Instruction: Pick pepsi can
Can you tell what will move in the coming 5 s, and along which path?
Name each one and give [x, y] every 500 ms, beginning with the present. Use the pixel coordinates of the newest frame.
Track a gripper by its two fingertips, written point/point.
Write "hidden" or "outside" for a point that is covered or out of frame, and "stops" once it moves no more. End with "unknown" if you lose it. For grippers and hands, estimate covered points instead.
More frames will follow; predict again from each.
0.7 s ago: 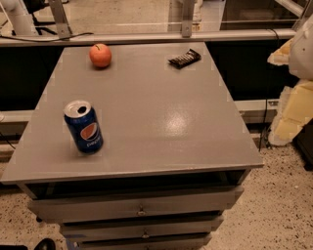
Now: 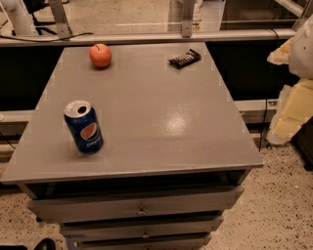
blue Pepsi can: [84, 127] [84, 127] [84, 127] [84, 127] [84, 127] [84, 127] [84, 127] [84, 127] [84, 127] [84, 127] [86, 121]
robot gripper: [272, 140]/[268, 59] [229, 146]/[233, 68] [185, 151]/[198, 78] [151, 156]/[169, 85] [133, 160]/[153, 86] [117, 162]/[138, 87] [104, 162]/[127, 89] [92, 162]/[115, 90] [82, 160]/[107, 92] [74, 155]/[99, 96] [76, 145]/[95, 98]

